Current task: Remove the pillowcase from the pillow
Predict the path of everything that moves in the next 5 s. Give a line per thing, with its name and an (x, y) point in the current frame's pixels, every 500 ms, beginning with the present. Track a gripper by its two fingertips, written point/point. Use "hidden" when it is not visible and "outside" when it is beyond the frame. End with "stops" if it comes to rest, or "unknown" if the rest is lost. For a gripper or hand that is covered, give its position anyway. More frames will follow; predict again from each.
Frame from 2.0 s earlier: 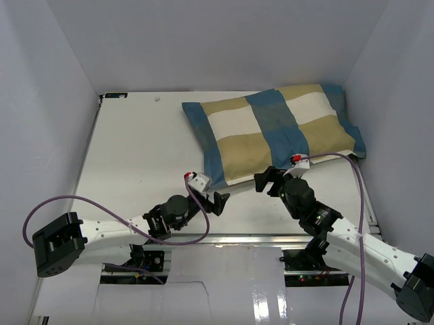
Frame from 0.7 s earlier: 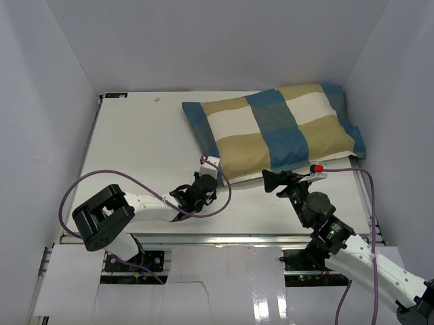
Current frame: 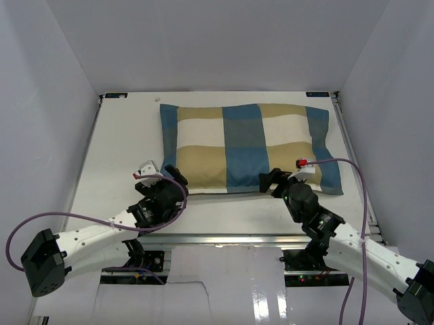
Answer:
blue and tan checked pillowcase: (245, 149) (245, 149) (245, 147) (244, 144) (255, 149) (247, 162) (235, 162) (229, 162) (213, 162) stops
robot's left gripper: (157, 180)/(176, 169) (188, 177)/(208, 178) (195, 177)/(204, 178) (192, 172)/(192, 172) (196, 128)/(196, 128) (191, 114)/(193, 114) (187, 131)/(208, 128) (168, 166)/(185, 156) (194, 147)/(214, 144) (217, 159)/(235, 161) (226, 159)/(227, 159)
robot's right gripper: (260, 174)/(280, 176) (288, 176)/(305, 188) (291, 176)/(307, 188) (293, 177)/(293, 177) (320, 132)/(320, 132) (297, 107)/(299, 108) (272, 121)/(293, 124) (273, 163)/(289, 171) (266, 167)/(284, 172) (267, 167)/(284, 171) (263, 172)/(280, 176)

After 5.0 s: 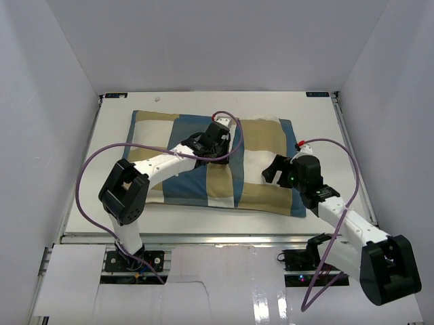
blue and tan checked pillowcase: (213, 162) (213, 162) (211, 165) (210, 164) (210, 164) (214, 168) (215, 170) (213, 171) (214, 172) (211, 168) (201, 174)
white pillow with yellow band: hidden hidden (211, 165) (211, 165) (211, 165) (214, 167) (215, 170) (214, 171) (214, 171) (211, 168) (201, 173)
robot's left gripper: (225, 159)/(228, 159) (222, 157)/(222, 157) (216, 171)/(216, 171) (214, 170)/(214, 170) (210, 170)/(210, 170) (208, 170)/(208, 170) (222, 168)/(236, 171) (239, 174)/(253, 178) (242, 173)/(260, 177) (244, 169)/(244, 169) (226, 167)/(226, 167)
robot's right gripper: (263, 172)/(281, 175) (262, 174)/(280, 178) (251, 148)/(268, 149) (225, 158)/(243, 156) (250, 157)/(250, 157) (266, 162)/(266, 162) (259, 167)/(259, 167) (261, 168)/(261, 168) (264, 169)/(264, 169) (268, 168)/(268, 168) (265, 170)/(265, 170)

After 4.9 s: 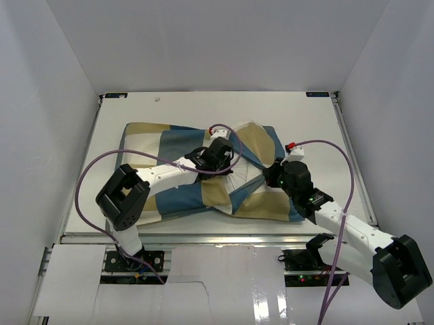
blue and tan checked pillowcase: (202, 173) (197, 176) (200, 174) (200, 174) (199, 174) (201, 175) (203, 175) (206, 175) (183, 172) (173, 172) (179, 172)
white pillow with yellow band: (202, 173) (197, 175) (199, 174) (199, 174) (199, 174) (200, 175) (202, 175) (204, 175) (182, 172) (171, 172) (178, 172)
robot's left gripper: (227, 167)/(227, 167) (217, 166)/(223, 167) (224, 174)/(235, 177) (224, 179)/(233, 181) (222, 179)/(233, 181) (226, 172)/(237, 174) (233, 182)/(247, 186) (246, 181)/(246, 181) (229, 170)/(229, 170) (207, 159)/(207, 159) (218, 168)/(218, 168)
robot's right gripper: (265, 170)/(265, 170) (255, 172)/(255, 172) (248, 154)/(248, 154) (234, 178)/(247, 173) (240, 180)/(241, 179) (250, 180)/(250, 180) (251, 180)/(251, 180) (257, 183)/(257, 183) (261, 180)/(261, 180) (266, 183)/(267, 183) (233, 166)/(245, 162)

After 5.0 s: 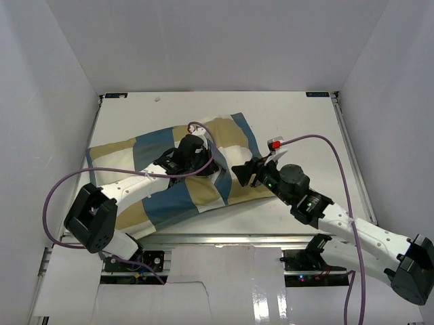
blue and tan checked pillowcase: (179, 172) (179, 172) (179, 172) (185, 175) (187, 175) (190, 167) (194, 159) (198, 160) stops
white pillow with yellow band: (178, 172) (178, 172) (178, 171) (182, 173) (184, 173) (185, 162) (188, 152) (192, 153) stops
robot's left gripper: (218, 168)/(218, 168) (219, 168)/(219, 168) (214, 165)/(214, 165) (213, 168)/(213, 168) (211, 161)/(211, 161) (209, 155)/(209, 155) (205, 154)/(205, 154) (216, 159)/(216, 159) (215, 160)/(215, 160) stops
robot's right gripper: (233, 166)/(245, 162) (220, 169)/(232, 165) (244, 162)/(244, 162) (260, 167)/(260, 167) (260, 165)/(260, 165) (242, 182)/(242, 182) (232, 192)/(232, 192) (237, 186)/(240, 186) (236, 181)/(248, 179) (238, 176)/(248, 171) (223, 193)/(229, 176)

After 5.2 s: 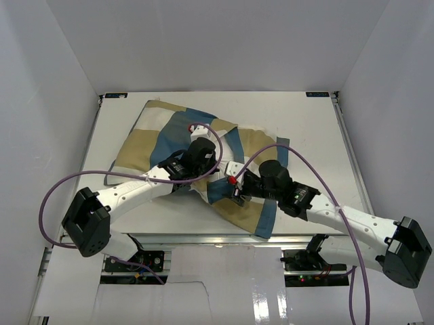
blue and tan checked pillowcase: (199, 163) (200, 165) (202, 160) (193, 149) (182, 152) (182, 163) (177, 167) (175, 172) (178, 176) (190, 175) (206, 154)
white pillow with yellow band: (192, 156) (192, 158) (192, 153) (185, 145) (179, 151) (179, 160) (177, 165) (177, 170) (180, 174) (188, 170) (195, 147)
robot's left gripper: (216, 163)/(216, 163) (215, 163)/(215, 163) (224, 156)/(224, 156) (190, 125)/(190, 125) (207, 140)/(207, 140) (206, 151)/(206, 151) (210, 153)/(210, 153) (216, 153)/(216, 153) (221, 158)/(221, 158) (232, 157)/(234, 156) (226, 148)/(242, 152)
robot's right gripper: (222, 194)/(226, 177) (224, 184)/(224, 184) (236, 183)/(236, 183) (235, 199)/(235, 199) (224, 178)/(235, 170) (230, 174)/(241, 168) (247, 168)/(247, 168) (248, 162)/(248, 162) (234, 162)/(234, 162) (236, 175)/(236, 175) (229, 181)/(229, 181)

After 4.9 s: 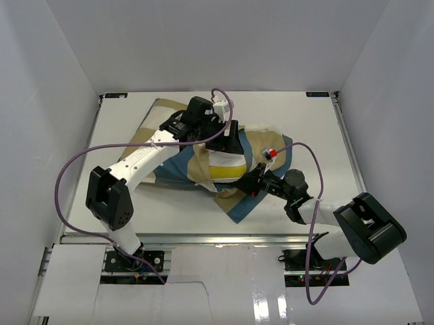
blue and tan checked pillowcase: (206, 154) (207, 152) (206, 151) (202, 151) (201, 151) (199, 151) (197, 155) (201, 164) (195, 159) (194, 156) (199, 153)
white pillow with yellow band: (195, 148) (196, 145) (195, 146) (192, 147) (190, 148) (189, 148) (188, 149) (196, 157) (191, 153) (186, 152) (187, 154)
robot's left gripper: (229, 150)/(244, 153) (218, 149)/(234, 159) (230, 170)/(234, 173) (229, 177)/(229, 177) (227, 179)/(227, 179) (223, 177)/(223, 177) (208, 164)/(208, 164) (205, 163)/(205, 163) (206, 160)/(206, 160) (221, 164)/(221, 164) (221, 166)/(240, 171)
robot's right gripper: (230, 181)/(230, 181) (229, 181)/(229, 181) (229, 184)/(229, 184) (244, 179)/(254, 175) (237, 152)/(248, 150) (239, 159)/(239, 159) (260, 155)/(260, 155) (262, 159)/(262, 159) (254, 147)/(264, 149) (259, 121)/(275, 123) (249, 152)/(264, 154)

